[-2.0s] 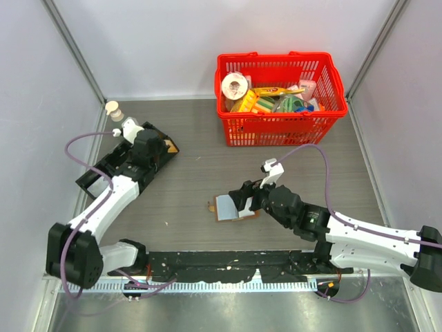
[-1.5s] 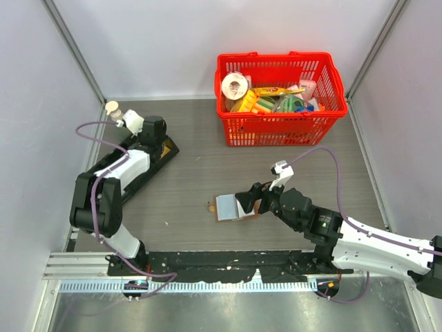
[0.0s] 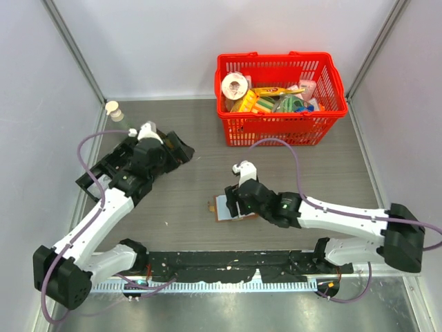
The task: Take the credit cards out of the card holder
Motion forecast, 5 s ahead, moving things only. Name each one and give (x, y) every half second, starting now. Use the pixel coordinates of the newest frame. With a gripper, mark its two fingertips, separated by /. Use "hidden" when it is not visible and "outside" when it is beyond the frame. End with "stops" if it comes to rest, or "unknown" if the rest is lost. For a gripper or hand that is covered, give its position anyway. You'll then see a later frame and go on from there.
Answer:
brown card holder: (235, 207) (235, 207) (235, 207) (235, 207) (234, 207) (233, 207) (232, 206) (231, 206) (229, 202) (227, 198) (221, 205)
robot's left gripper: (174, 159)/(192, 149) (190, 208)/(209, 202) (198, 210)/(214, 205) (207, 210)/(210, 209) (207, 210)/(208, 210) (204, 212)/(205, 212) (204, 213)/(204, 213) (204, 213)/(204, 213) (204, 213)/(204, 213) (204, 213)/(204, 213) (193, 214)/(194, 214)
robot's right gripper: (227, 204)/(243, 197) (220, 214)/(236, 205) (222, 214)/(236, 205) (222, 215)/(236, 207) (231, 209)/(241, 204) (247, 198)/(258, 194) (221, 213)/(235, 203) (219, 215)/(233, 205) (224, 211)/(237, 203) (233, 196)/(245, 190) (243, 193)/(252, 189)

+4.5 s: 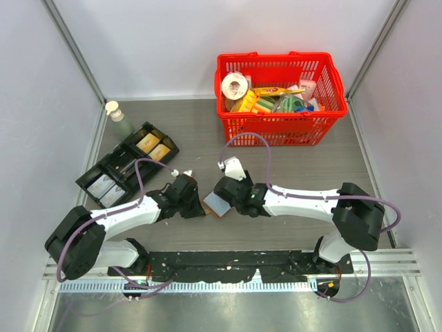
brown card holder: (227, 198) (220, 206) stops
black credit card: hidden (229, 203) (229, 203) (229, 203) (229, 203) (229, 203) (229, 203) (228, 203) (223, 205) (224, 204) (219, 205)
robot's left gripper: (203, 213)/(204, 213) (191, 212)/(194, 212) (195, 189)/(210, 186) (213, 201)/(223, 198) (218, 204)/(220, 203) (220, 204)/(222, 203) (222, 205)/(223, 204) (221, 204)/(221, 204) (215, 207)/(219, 205) (218, 205)/(218, 205) (207, 206)/(208, 205)
robot's right gripper: (235, 193)/(247, 188) (242, 194)/(250, 191) (233, 196)/(235, 196) (235, 203)/(236, 203) stops

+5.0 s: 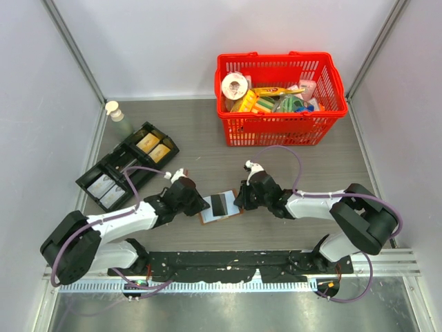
black credit card: (219, 205) (219, 205) (219, 205) (218, 205) (214, 204) (213, 199) (216, 188) (208, 190) (215, 184) (216, 184) (222, 182)
robot's left gripper: (208, 205)/(208, 205) (205, 205)/(210, 203) (207, 207)/(214, 203) (211, 205)/(218, 201) (214, 202)/(214, 202) (205, 201)/(205, 201) (210, 189)/(210, 189) (213, 188)/(213, 188) (217, 187)/(217, 187) (217, 186)/(219, 190) (194, 170)/(216, 184)
robot's right gripper: (235, 203)/(236, 202) (229, 195)/(231, 194) (225, 202)/(227, 201) (224, 201)/(226, 201) (224, 201)/(226, 201) (232, 203)/(239, 202) (227, 179)/(242, 181) (225, 167)/(238, 174) (219, 172)/(228, 178) (220, 177)/(220, 177) (234, 176)/(234, 176)

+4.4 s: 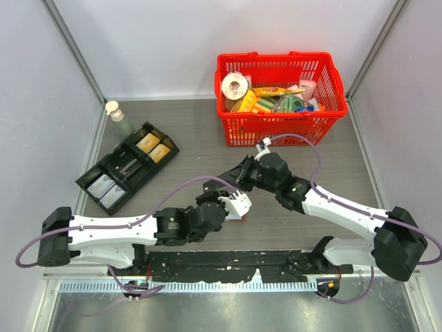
black credit card: (215, 184) (221, 182) (226, 180) (230, 179) (226, 177) (197, 166) (164, 150) (160, 143) hidden hidden hidden
robot's left gripper: (218, 188)/(218, 188) (201, 173)/(220, 190) (199, 175)/(215, 176) (217, 177)/(224, 176) (222, 176)/(222, 176) (190, 161)/(190, 161) (151, 149)/(151, 149) (156, 144)/(156, 143) (146, 143)/(159, 129) (173, 160)/(192, 151) (188, 205)/(205, 200)
robot's right gripper: (220, 178)/(220, 178) (232, 177)/(232, 177) (239, 175)/(239, 175) (238, 172)/(238, 172) (238, 172)/(239, 172) (244, 176)/(252, 178) (251, 184)/(263, 187) (251, 186)/(263, 188) (248, 186)/(261, 188) (243, 193)/(255, 195) (224, 204)/(230, 203)

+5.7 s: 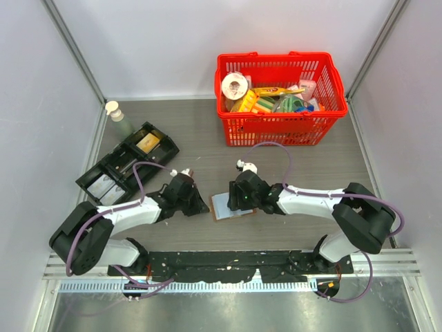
robot's left gripper: (208, 210)/(208, 210) (212, 214)/(212, 214) (212, 214)/(212, 214) (210, 216)/(211, 216) (210, 216)/(211, 216) (211, 216)/(211, 216) (211, 216)/(212, 216) (208, 215)/(209, 215) (196, 204)/(209, 201) (208, 194)/(221, 191) (221, 202)/(228, 198)
robot's right gripper: (228, 205)/(240, 204) (219, 210)/(236, 203) (226, 208)/(236, 203) (229, 201)/(241, 196) (230, 202)/(247, 195) (230, 201)/(247, 193) (236, 197)/(254, 191) (236, 197)/(247, 193) (239, 196)/(241, 195) (238, 199)/(239, 199) (239, 200)/(240, 200)

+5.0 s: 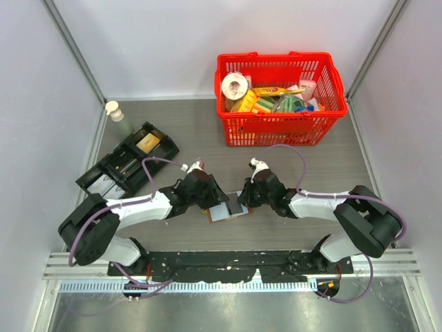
black credit card: (234, 203) (234, 204) (235, 204) (228, 206) (219, 204) (219, 208) (220, 222) stops
robot's left gripper: (221, 202)/(228, 198) (226, 203)/(232, 199) (229, 203)/(229, 203) (224, 205)/(224, 205) (215, 202)/(215, 202) (221, 197)/(221, 197) (222, 196)/(222, 196) (205, 204)/(213, 205) (201, 221)/(205, 220) (204, 225)/(211, 223) (208, 224)/(213, 222)
robot's right gripper: (239, 200)/(240, 200) (239, 200)/(240, 200) (240, 200)/(241, 200) (240, 201)/(241, 201) (243, 204)/(248, 204) (233, 197)/(243, 189) (234, 198)/(240, 183) (234, 203)/(244, 198) (230, 223)/(237, 223) (228, 222)/(236, 222) (226, 221)/(230, 221)

